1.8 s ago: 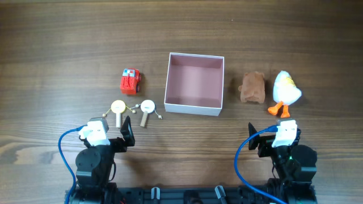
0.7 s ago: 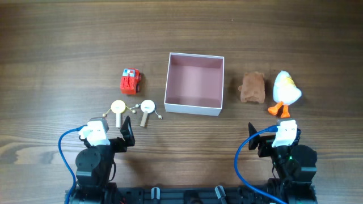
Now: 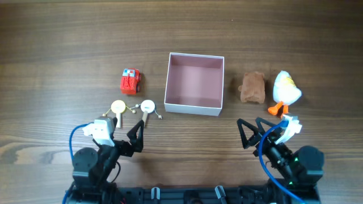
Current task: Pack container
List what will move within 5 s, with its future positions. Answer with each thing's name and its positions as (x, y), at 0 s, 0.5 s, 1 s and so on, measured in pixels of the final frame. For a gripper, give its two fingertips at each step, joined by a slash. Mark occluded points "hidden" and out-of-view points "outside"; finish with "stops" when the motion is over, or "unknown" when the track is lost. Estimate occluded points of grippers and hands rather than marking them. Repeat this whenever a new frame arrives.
brown plush toy: (252, 87) (252, 87) (252, 87) (252, 87) (250, 84) (218, 74) (183, 72) stops
white plush duck: (285, 93) (285, 93) (285, 93) (285, 93) (285, 93) (285, 93) (285, 93) (285, 93) (285, 93) (281, 92) (250, 84)
robot's left gripper: (117, 118)/(142, 121) (105, 95)/(134, 90) (108, 92)/(136, 86) stops
robot's right gripper: (240, 120)/(256, 120) (254, 81)/(280, 90) (253, 61)/(280, 69) (243, 81)/(264, 87) (251, 85)/(256, 87) (205, 65)/(211, 65) (180, 71)/(185, 71) (173, 63)/(196, 61) (287, 58)/(312, 72) (278, 85)/(294, 94) (278, 71)/(279, 72)

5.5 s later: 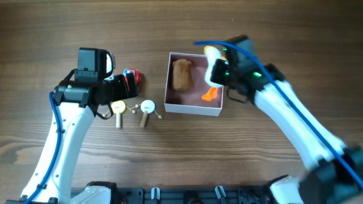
white plush duck: (213, 73) (211, 66) (209, 71) (207, 80) stops
red toy truck: (130, 81) (130, 81) (130, 81) (130, 81) (130, 81) (130, 81) (130, 81) (130, 81) (130, 82) (146, 62) (173, 73)
robot's left gripper: (108, 92)/(136, 86) (108, 92)/(136, 86) (108, 92)/(136, 86) (108, 92)/(136, 86) (108, 92)/(136, 86) (109, 83)/(135, 78) (117, 72)/(141, 73) (122, 88)/(142, 89) (125, 92)/(139, 93) (127, 76)/(143, 78) (187, 83)/(201, 92)
robot's right gripper: (217, 72)/(218, 72) (207, 73)/(216, 75) (214, 72)/(215, 72) (201, 81)/(220, 84) (229, 61)/(252, 67) (295, 68)/(317, 90) stops

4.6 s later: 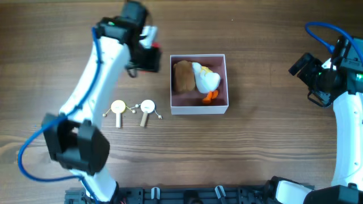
red toy truck: (150, 57) (179, 76) (196, 93) (200, 99) stops
white rattle drum: (147, 111) (147, 111) (147, 111) (147, 111) (147, 111) (146, 110) (145, 109) (143, 108) hidden (185, 105) (184, 105)
robot's left gripper: (140, 67)/(157, 70) (186, 86)/(196, 98) (184, 86)/(186, 101) (184, 86)/(185, 111) (153, 89)/(175, 106) (131, 117)/(150, 116) (142, 122)/(147, 122) (145, 106)/(147, 106) (180, 95)/(183, 96) (144, 106)/(173, 115) (109, 126)/(134, 122)

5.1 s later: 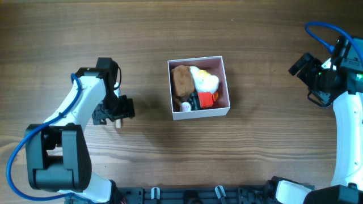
yellow rattle drum: (119, 112) (119, 112) (119, 116) (139, 110) (160, 104) (176, 99) stops
robot's left gripper: (108, 123)/(131, 119) (116, 124)/(126, 124) (120, 127)/(121, 127) (162, 82)/(163, 83) (177, 91)/(181, 92) (176, 97)/(187, 98) (93, 85)/(124, 76) (90, 86)/(122, 77) stops
robot's right gripper: (294, 68)/(316, 90) (294, 68)/(316, 90) (294, 68)/(316, 90) (294, 68)/(316, 90) (294, 68)/(316, 90) (294, 68)/(316, 90) (293, 67)/(315, 89) (292, 67)/(313, 89) (301, 66)/(328, 85) (273, 108)/(302, 114) (262, 116)/(291, 120)

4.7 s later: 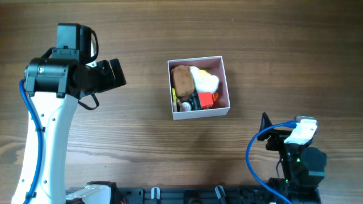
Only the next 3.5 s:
robot's left gripper: (89, 86)/(121, 77) (89, 86)/(121, 77) (89, 86)/(121, 77) (87, 67)/(122, 65) (108, 111)/(136, 114) (109, 113)/(137, 118) stops
robot's right gripper: (265, 114)/(295, 118) (261, 118)/(290, 121) (260, 121)/(288, 125) stops

